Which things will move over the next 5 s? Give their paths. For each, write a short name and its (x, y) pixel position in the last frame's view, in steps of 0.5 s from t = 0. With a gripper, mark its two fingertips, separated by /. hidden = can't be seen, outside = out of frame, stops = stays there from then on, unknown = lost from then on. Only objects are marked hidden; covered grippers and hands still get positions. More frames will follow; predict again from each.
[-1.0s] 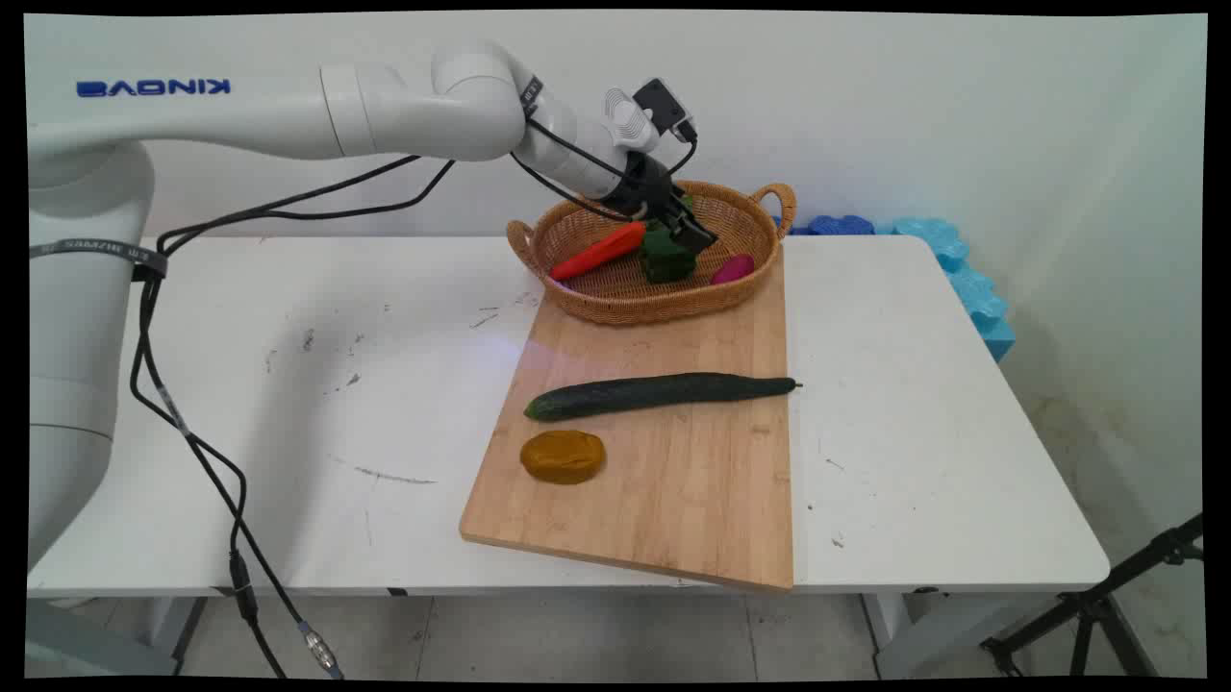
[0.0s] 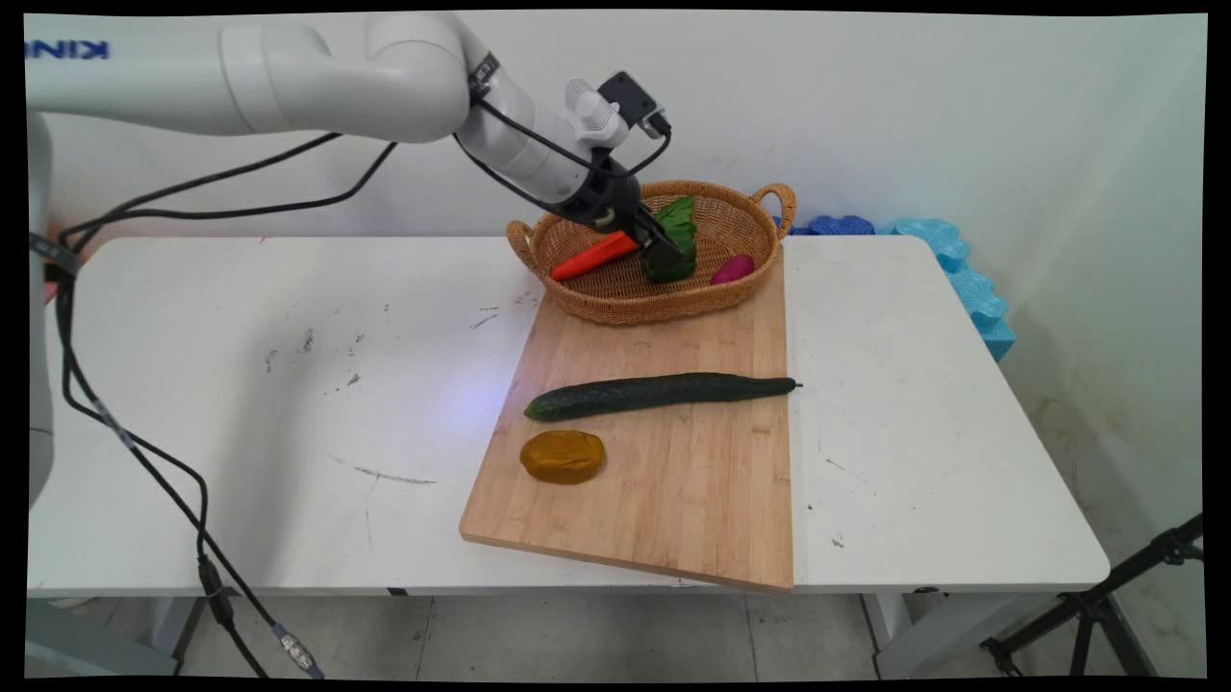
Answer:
yellow-brown potato: (564, 456) (564, 456) (564, 456) (564, 456) (564, 456) (568, 459) (581, 446) (604, 407) (617, 351) (622, 283) (617, 249)
robot gripper: (675, 258)/(671, 236) (654, 313)/(652, 285) (620, 390)/(621, 355) (582, 467)/(588, 422) (569, 490)/(576, 436) (566, 494)/(572, 440) (576, 477)/(581, 426) (601, 438)/(605, 389) (615, 379)/(618, 334) (620, 310)/(622, 267) (615, 274)/(617, 232)

